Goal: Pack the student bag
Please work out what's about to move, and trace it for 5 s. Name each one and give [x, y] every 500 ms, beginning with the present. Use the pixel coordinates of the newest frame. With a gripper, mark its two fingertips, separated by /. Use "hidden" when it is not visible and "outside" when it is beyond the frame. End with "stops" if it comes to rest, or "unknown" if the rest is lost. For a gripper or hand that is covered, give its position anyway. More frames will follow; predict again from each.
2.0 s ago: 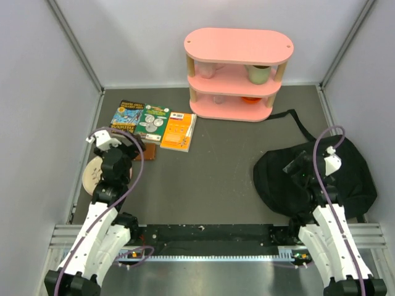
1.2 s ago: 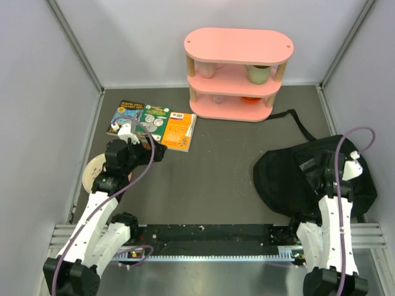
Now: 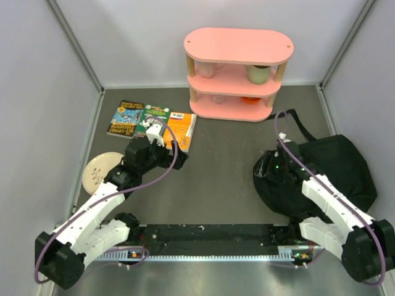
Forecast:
black backpack: [315, 177] [296, 176] [271, 172] [270, 172] [270, 172] [264, 170] [257, 167] [250, 160] stops
robot's left gripper: [170, 151]/[187, 156] [169, 152]/[187, 156] [167, 152]/[185, 155] [190, 147]/[207, 151] [213, 152]/[228, 155] [221, 156]/[221, 156] [208, 165]/[208, 165] [198, 168]/[208, 167] [198, 151]/[217, 154] [237, 174]/[250, 179] [251, 184]/[259, 186]
robot's right gripper: [256, 173]/[267, 176] [245, 169]/[245, 169] [214, 156]/[231, 154] [267, 154]/[286, 165] [278, 173]/[294, 191] [275, 182]/[288, 202] [276, 186]/[281, 191] [260, 166]/[276, 175] [262, 171]/[277, 183] [271, 173]/[283, 186] [272, 174]/[284, 186]

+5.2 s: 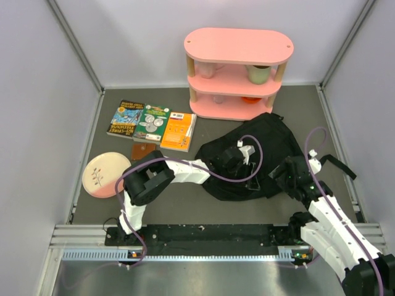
robot's left gripper: [251, 186]/[259, 188] [257, 183]/[261, 183] [257, 184]/[261, 184] [257, 186]/[257, 186] [255, 182]/[255, 182] [255, 180]/[255, 180] [252, 180]/[252, 180] [252, 179]/[252, 179] [239, 184]/[239, 184] [228, 182]/[228, 182] [227, 183]/[227, 183]
robot's right gripper: [272, 173]/[284, 186] [271, 173]/[284, 186] [271, 173]/[283, 186] [270, 173]/[283, 186] [264, 174]/[279, 187] [257, 185]/[270, 199] [260, 181]/[268, 193] [267, 182]/[267, 183] [269, 182]/[270, 183] [265, 166]/[281, 179] [260, 157]/[273, 170]

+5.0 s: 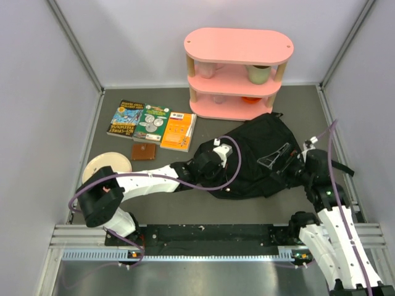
robot's left gripper: [226, 183]/[226, 183] [232, 178]/[232, 178] [231, 179]/[231, 179] [230, 181]/[230, 181] [229, 178]/[229, 178] [229, 177]/[229, 177] [214, 181]/[214, 181] [219, 186]/[219, 186] [225, 213]/[225, 213] [228, 205]/[228, 205] [230, 201]/[230, 201]
robot's right gripper: [259, 160]/[271, 173] [257, 167]/[265, 184] [255, 175]/[262, 190] [257, 181]/[261, 195] [244, 186]/[252, 201] [247, 186]/[247, 186] [258, 184]/[258, 185] [265, 182]/[265, 182] [259, 193]/[260, 194] [257, 174]/[274, 184] [251, 189]/[261, 202]

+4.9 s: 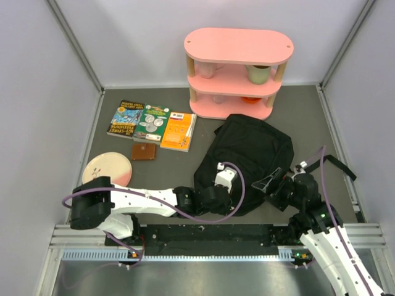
black backpack: [244, 164] [244, 164] [244, 164] [246, 163] [248, 162] [250, 162] [251, 163] [251, 164] [254, 162] stops
robot's left gripper: [230, 202]/[230, 202] [231, 197]/[231, 197] [230, 193]/[230, 193] [231, 194]/[231, 194] [229, 192]/[229, 192] [212, 189]/[212, 189] [214, 193]/[214, 193] [224, 204]/[224, 204] [230, 195]/[230, 195] stops
robot's right gripper: [253, 184]/[265, 197] [246, 193]/[255, 206] [246, 193]/[252, 208] [245, 193]/[249, 203] [250, 193]/[251, 193] [257, 191]/[257, 191] [262, 188]/[262, 188] [266, 184]/[266, 184] [262, 167]/[281, 176] [258, 181]/[271, 196] [250, 192]/[261, 208]

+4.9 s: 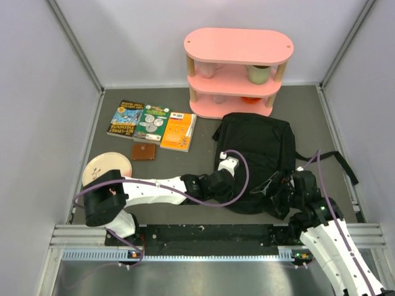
robot's left gripper: [231, 195]/[231, 195] [231, 194]/[231, 194] [212, 188]/[212, 188] [210, 184]/[210, 184] [213, 183]/[213, 183] [215, 182]/[215, 182] [218, 182]/[218, 182] [218, 181]/[218, 181] [216, 170]/[216, 170] [211, 165]/[211, 165] [200, 156]/[215, 156]
robot's right gripper: [251, 192]/[263, 209] [252, 197]/[252, 197] [259, 197]/[259, 198] [255, 184]/[268, 197] [250, 176]/[264, 179] [229, 189]/[244, 183] [222, 191]/[234, 185] [227, 197]/[228, 197] [238, 195]/[238, 195] [241, 197]/[242, 197] [237, 199]/[237, 199]

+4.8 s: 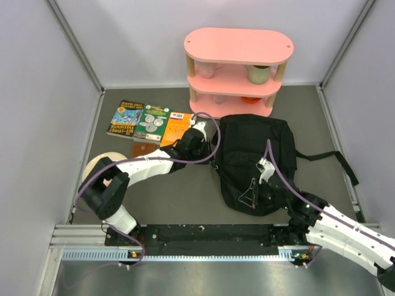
orange book: [178, 131] [178, 131] [178, 131] [178, 131] [178, 131] [178, 131] [178, 131] [179, 132] [181, 133] [189, 135] [191, 134]
green book with coin pictures: [152, 124] [152, 124] [152, 124] [152, 124] [152, 124] [152, 124] [152, 124] [152, 124] [154, 124] [161, 124] [165, 123]
robot's left gripper: [210, 158]/[213, 158] [183, 150]/[203, 150] [160, 156]/[180, 153] [153, 150]/[172, 145] [151, 148]/[169, 143] [144, 149]/[163, 143] [134, 131]/[152, 123] [133, 125]/[150, 119] [139, 130]/[151, 125] [148, 130]/[151, 128] [155, 124]/[155, 124]
robot's right gripper: [240, 198]/[240, 198] [217, 184]/[224, 184] [216, 167]/[233, 168] [206, 156]/[222, 159] [187, 139]/[198, 144] [185, 138]/[196, 142] [183, 135]/[195, 140] [185, 144]/[198, 148] [188, 148]/[201, 151] [190, 150]/[203, 154] [190, 151]/[203, 154]

